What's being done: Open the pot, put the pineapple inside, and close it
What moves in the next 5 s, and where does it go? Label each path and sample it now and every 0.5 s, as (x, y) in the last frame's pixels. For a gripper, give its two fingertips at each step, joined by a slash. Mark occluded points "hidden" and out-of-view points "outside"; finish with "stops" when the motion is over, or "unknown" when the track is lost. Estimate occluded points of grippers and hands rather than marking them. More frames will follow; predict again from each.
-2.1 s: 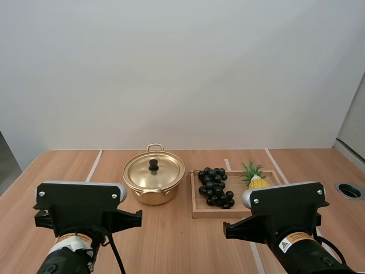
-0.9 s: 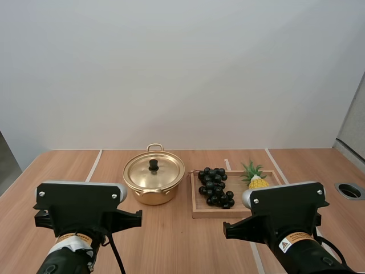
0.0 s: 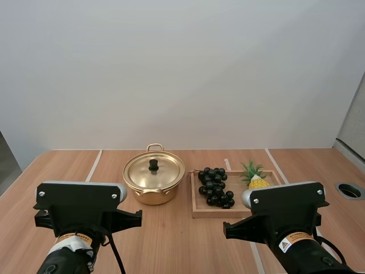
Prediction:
robot's left gripper: (103, 193)/(103, 193) (103, 193)/(103, 193) (103, 193)/(103, 193) (98, 193)/(108, 193) (84, 191)/(121, 193) (32, 93)/(90, 102) (63, 60)/(109, 72) (143, 128)/(167, 137) (146, 150)/(168, 155) (138, 154)/(159, 161) (145, 158)/(164, 165)
robot's right gripper: (255, 205)/(255, 205) (255, 205)/(255, 205) (253, 204)/(253, 204) (245, 205)/(262, 204) (243, 206)/(278, 202) (261, 145)/(303, 134) (279, 118)/(329, 104) (283, 149)/(329, 135) (286, 152)/(332, 139) (290, 153)/(337, 141) (289, 154)/(336, 142)

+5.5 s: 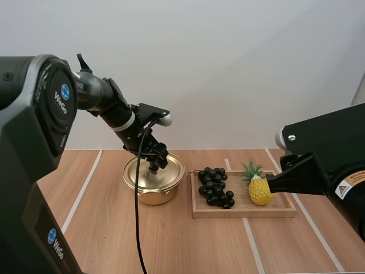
gold pot lid with black knob: (154, 171) (154, 171) (154, 170) (155, 155) (156, 134) hidden hidden hidden hidden hidden hidden
robot's left gripper: (148, 157)/(166, 167) (148, 160)/(165, 169) (148, 163)/(166, 172) (153, 162)/(160, 165) (150, 58)/(159, 61) outside outside outside outside outside outside
robot's right gripper: (289, 154)/(337, 143) (289, 154)/(336, 143) (289, 156)/(336, 145) (289, 157)/(336, 144) (287, 157)/(334, 145) (273, 153)/(317, 144) (248, 167)/(281, 165) (248, 164)/(278, 162) (249, 178)/(277, 176) (248, 187)/(274, 184) (248, 194)/(273, 189)

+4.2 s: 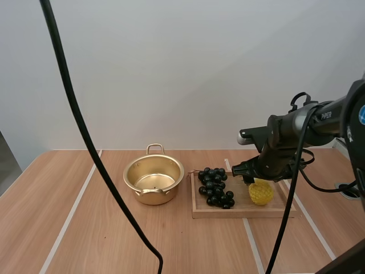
yellow toy pineapple: (258, 186) (259, 185) (259, 185) (260, 157) (277, 84) (260, 51) (194, 93) (162, 152) (164, 161) (161, 167) (159, 173)
robot's right gripper: (249, 183)/(276, 180) (247, 190)/(273, 187) (250, 193)/(272, 188) (250, 185)/(272, 181) (258, 90)/(287, 88) (257, 60)/(290, 58) (172, 105)/(195, 92) (155, 158)/(172, 144) (156, 167)/(172, 154) (149, 183)/(163, 168) (147, 189)/(161, 175)

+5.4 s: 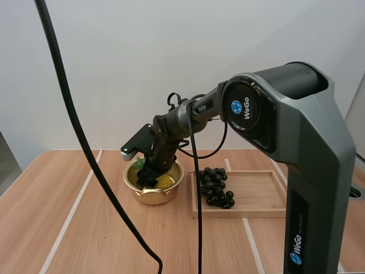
gold pot lid with black knob: hidden hidden hidden hidden hidden (137, 59) (150, 127) (156, 160) (154, 165) (154, 169) (154, 170)
robot's left gripper: outside outside outside outside outside (132, 54)/(143, 58) (149, 122)/(158, 125) (154, 155)/(161, 158) (152, 159)/(159, 162) (152, 165)/(159, 168) (152, 166)/(159, 169)
robot's right gripper: (148, 187)/(163, 170) (143, 144)/(160, 125) (210, 56)/(239, 41) outside outside outside outside outside outside stops

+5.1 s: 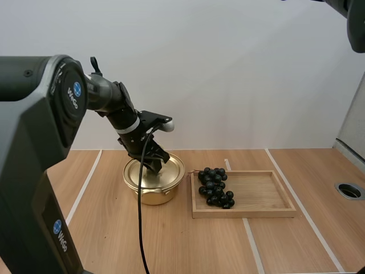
robot's left gripper: (151, 167)/(161, 172) (142, 89)/(164, 98) outside outside outside (55, 102)/(105, 105) (64, 121)/(110, 123) (95, 178)/(131, 181) (103, 191)/(138, 193) (96, 192)/(132, 196) (90, 196)/(125, 193)
robot's right gripper: outside outside outside (274, 2)/outside (271, 11)/(312, 6) (270, 30)/(311, 30) (259, 135)/(295, 131) (254, 179)/(287, 176) (254, 203)/(281, 200) (269, 189)/(269, 189) (267, 198)/(267, 198)

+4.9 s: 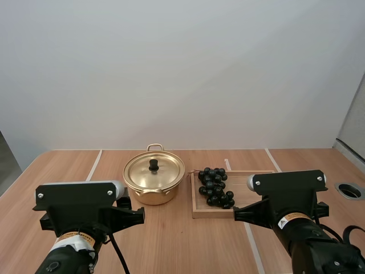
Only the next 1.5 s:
robot's left gripper: (90, 196)/(125, 193) (90, 196)/(125, 193) (109, 197)/(110, 197) (109, 197)/(109, 197)
robot's right gripper: (268, 198)/(268, 198) (260, 203)/(260, 203) stops

